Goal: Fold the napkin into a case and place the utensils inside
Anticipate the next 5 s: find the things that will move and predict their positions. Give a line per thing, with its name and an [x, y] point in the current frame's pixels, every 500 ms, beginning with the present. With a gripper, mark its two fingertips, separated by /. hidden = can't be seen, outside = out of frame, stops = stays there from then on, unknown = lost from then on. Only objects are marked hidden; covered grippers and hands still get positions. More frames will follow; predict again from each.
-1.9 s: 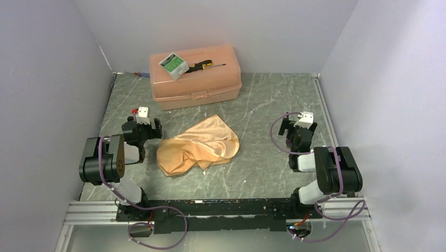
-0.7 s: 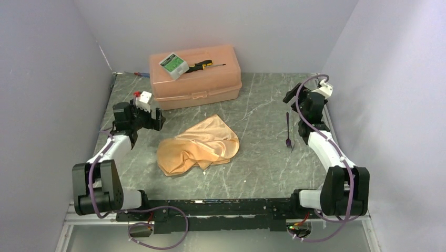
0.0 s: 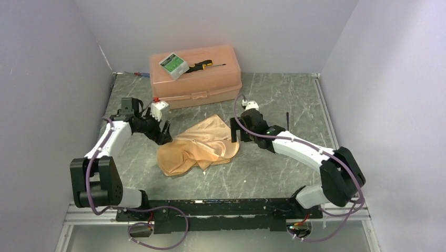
peach satin napkin: [199, 146] [199, 146] [200, 141] [203, 128] [206, 115] [217, 132] [216, 146] [219, 140] stops
robot's left gripper: [161, 130]/[172, 140] [164, 133]/[175, 143] [170, 140]/[172, 142] [169, 123]/[169, 123] [153, 96]/[153, 96] [151, 109]/[151, 109] [170, 106]/[170, 106] [172, 87]/[180, 98] [165, 120]/[174, 140] [170, 154]/[174, 171] [174, 148]/[176, 161]
robot's right gripper: [233, 135]/[251, 132] [232, 144]/[244, 142] [236, 143]/[237, 143] [243, 131]/[244, 131] [284, 89]/[285, 90] [293, 97]/[294, 97] [274, 107]/[274, 107] [268, 102]/[278, 104] [255, 133]/[276, 135] [250, 166]/[270, 167] [252, 170]/[268, 172]

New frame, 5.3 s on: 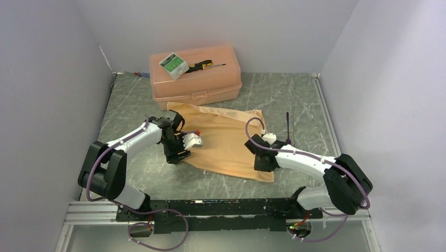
peach satin napkin: [219, 142] [221, 142] [221, 141] [219, 140] [215, 146] [207, 141] [207, 144] [212, 160] [215, 169] stops
robot's left gripper: [176, 153]/[177, 164] [176, 159]/[176, 159] [180, 149]/[180, 149] [177, 151]/[177, 151] [173, 161]/[173, 161] [171, 150]/[171, 150] [171, 138]/[171, 138] [165, 171]/[165, 171] [171, 170]/[171, 170] [172, 162]/[172, 162] [172, 162]/[172, 162]
robot's right gripper: [259, 168]/[263, 168] [264, 159]/[272, 160] [252, 174]/[270, 175] [258, 173]/[258, 173] [261, 177]/[262, 177] [260, 156]/[261, 157] [263, 159]/[264, 159] [258, 182]/[259, 182] [242, 154]/[254, 153] [242, 150]/[249, 149] [243, 139]/[250, 139]

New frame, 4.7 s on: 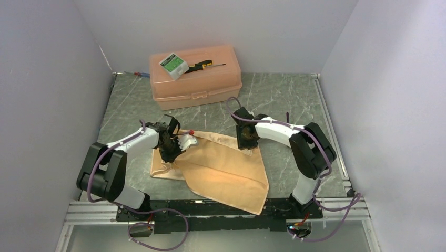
peach satin napkin: [215, 169] [215, 168] [215, 168] [215, 167] [215, 164] [214, 162] [214, 162] [213, 162] [213, 162] [213, 162] [206, 150]
robot's left gripper: [172, 162]/[172, 162] [172, 162]/[172, 162] [172, 162]/[172, 162] [172, 162]/[172, 162] [172, 162]/[172, 162] [172, 162]/[172, 162] [171, 157]/[171, 157] [170, 156]/[170, 156] [169, 155]/[169, 155] [169, 155]/[169, 155] [169, 148]/[169, 148]
robot's right gripper: [242, 148]/[248, 148] [244, 133]/[255, 133] [247, 143]/[258, 145] [244, 138]/[251, 140] [244, 124]/[253, 127] [248, 120]/[260, 123] [246, 143]/[265, 144] [249, 194]/[268, 190] [245, 206]/[259, 202] [250, 207]/[252, 206] [250, 171]/[251, 171]

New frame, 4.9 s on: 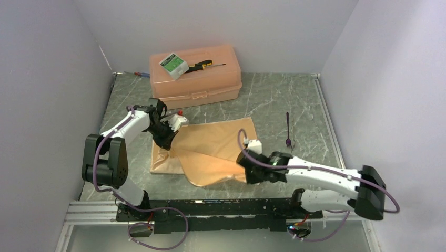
robot's left gripper: [169, 149]/[169, 149] [167, 147]/[167, 148] [157, 138]/[165, 148] [162, 145]/[168, 155] [164, 140]/[168, 153] [168, 146]/[170, 154] [167, 145]/[167, 145] [165, 158]/[165, 158] [161, 152]/[162, 153] [154, 143]/[163, 144] [166, 146]/[174, 156]
robot's right gripper: [248, 178]/[249, 178] [252, 147]/[253, 147] [251, 133]/[251, 133] [252, 127]/[252, 127] [254, 123]/[254, 123] [253, 123]/[253, 123] [254, 126]/[255, 126] [253, 122]/[255, 123] [253, 124]/[264, 126] [254, 149]/[264, 151] [256, 149]/[262, 151]

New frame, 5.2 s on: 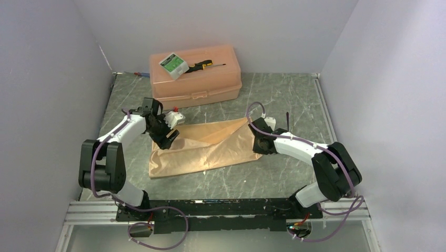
robot's left gripper: [162, 137]/[170, 148] [158, 130]/[166, 139] [148, 128]/[157, 135] [146, 126]/[157, 132] [151, 136]/[161, 143] [149, 142]/[159, 149] [148, 139]/[159, 147] [155, 144]/[164, 153] [153, 163]/[160, 172] [153, 162]/[160, 172] [156, 149]/[165, 161]
robot's right gripper: [258, 150]/[260, 150] [259, 151]/[259, 151] [261, 155]/[261, 155] [257, 152]/[263, 153] [250, 121]/[254, 122] [244, 128]/[246, 128] [246, 124]/[254, 126] [256, 160]/[256, 160] [259, 160]/[259, 160] [262, 160]/[262, 160] [259, 151]/[270, 154]

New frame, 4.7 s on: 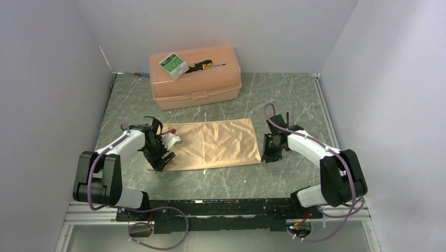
peach satin napkin: [204, 145] [204, 145] [204, 145] [205, 143] [206, 141] [208, 143] [208, 143] [208, 143] [213, 141] [218, 140] [214, 142]
robot's left gripper: [154, 159]/[162, 170] [155, 145]/[164, 156] [143, 148]/[154, 156] [139, 149]/[151, 157] [141, 149]/[152, 157] [146, 149]/[156, 157] [145, 149]/[155, 157] [145, 149]/[155, 158] [146, 148]/[156, 157] [161, 144]/[169, 154] [157, 145]/[167, 155]
robot's right gripper: [262, 160]/[266, 161] [257, 154]/[270, 159] [256, 160]/[268, 165] [256, 160]/[261, 163] [261, 159]/[261, 159] [255, 154]/[266, 161] [262, 154]/[269, 159] [265, 156]/[267, 158] [266, 156]/[266, 156] [279, 149]/[279, 149] [253, 140]/[253, 140]

